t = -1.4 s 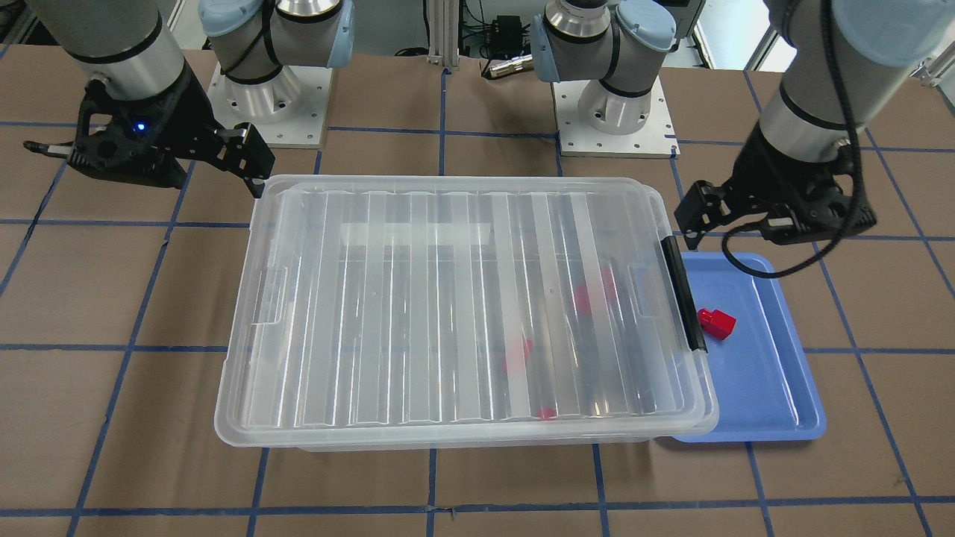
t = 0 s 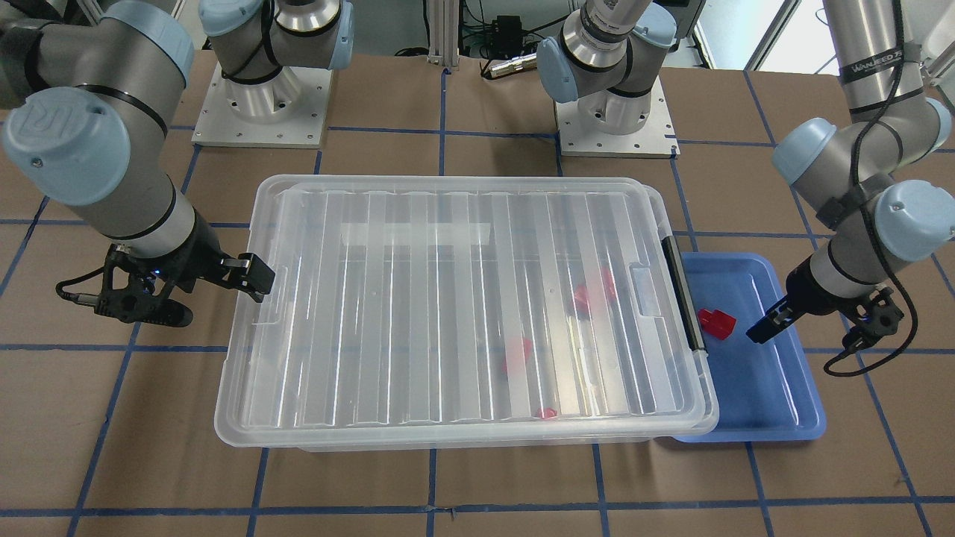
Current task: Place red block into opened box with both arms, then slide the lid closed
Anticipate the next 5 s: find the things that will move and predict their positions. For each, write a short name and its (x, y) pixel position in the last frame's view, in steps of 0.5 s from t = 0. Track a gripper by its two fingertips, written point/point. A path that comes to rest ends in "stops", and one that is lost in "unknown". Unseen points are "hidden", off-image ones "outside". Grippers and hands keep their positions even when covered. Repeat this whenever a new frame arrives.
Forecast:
clear plastic lid: (461, 306) (453, 307) (442, 307) (406, 307) (369, 306) (344, 305) (327, 304) (313, 305) (299, 306) stops
red block: (718, 322) (718, 322) (718, 322) (716, 322) (715, 321) (725, 320) (742, 318) (680, 301) (611, 284) (599, 295) (584, 312)
robot's left gripper: (785, 310)/(754, 337) (755, 313)/(727, 341) (744, 312)/(719, 339) (731, 310)/(708, 335) (726, 311)/(705, 333) (737, 325)/(726, 336) (760, 305)/(744, 316) (683, 271)/(660, 278) (622, 284)/(600, 287) (597, 310)/(577, 310) (594, 319)/(573, 319)
robot's right gripper: (259, 295)/(195, 285) (257, 305)/(194, 295) (239, 312)/(176, 301) (201, 314)/(136, 304) (162, 314)/(96, 305) (126, 311)/(57, 304) (105, 312)/(34, 306) (87, 315)/(12, 311) (81, 313)/(5, 309) (60, 302)/outside (48, 264)/outside

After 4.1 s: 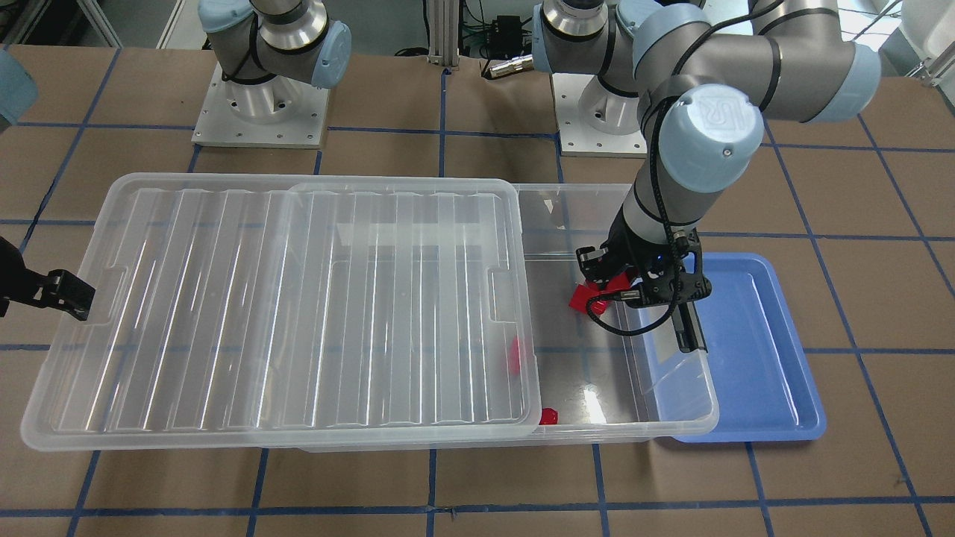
clear plastic lid: (298, 306) (298, 306) (298, 306) (298, 306) (298, 306) (298, 306) (299, 306) (305, 306) (310, 306) (321, 307) (340, 307)
red block: (610, 283) (595, 300) (579, 317) (567, 330) stops
robot's left gripper: (613, 294)/(591, 296) (595, 314)/(575, 314) (602, 319)/(570, 320) (641, 293)/(579, 295) (667, 231)/(596, 231) (677, 205)/(602, 204) stops
robot's right gripper: (76, 312)/(0, 308) (55, 291)/outside (44, 258)/outside (39, 259)/outside (35, 273)/outside (35, 292)/outside (60, 297)/outside (66, 297)/outside (84, 298)/(13, 292) (93, 299)/(23, 293) (108, 301)/(40, 294)

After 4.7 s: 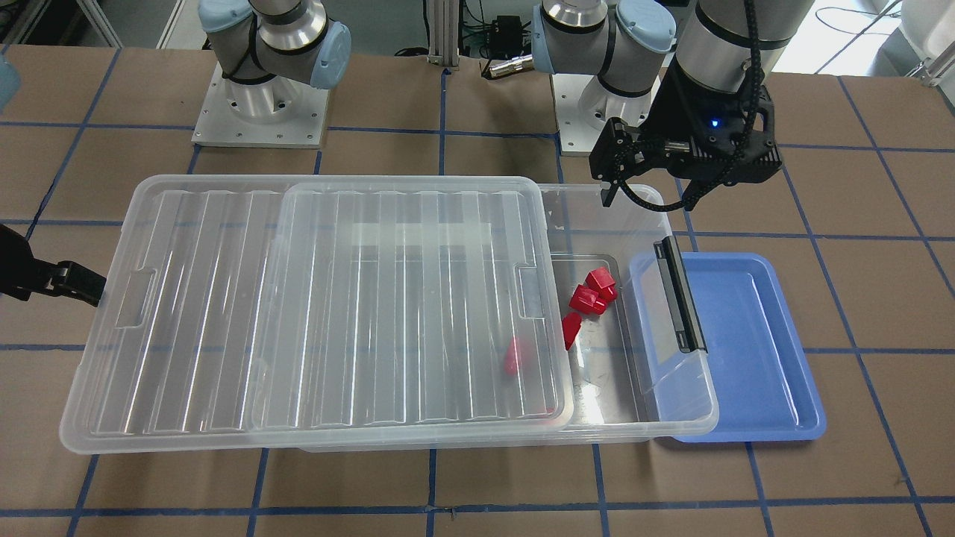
clear plastic lid: (327, 307) (349, 307) (371, 307) (393, 307) (428, 306) (447, 306) (453, 306) stops
robot's right gripper: (98, 299)/(29, 293) (119, 303)/(51, 295) (148, 305)/(82, 296) (174, 307)/(110, 296) (200, 309)/(136, 295) (226, 309)/(162, 295) (211, 293)/(143, 278) (228, 209)/(156, 197) (267, 184)/(195, 173) (257, 187)/(184, 174) (239, 181)/(167, 166)

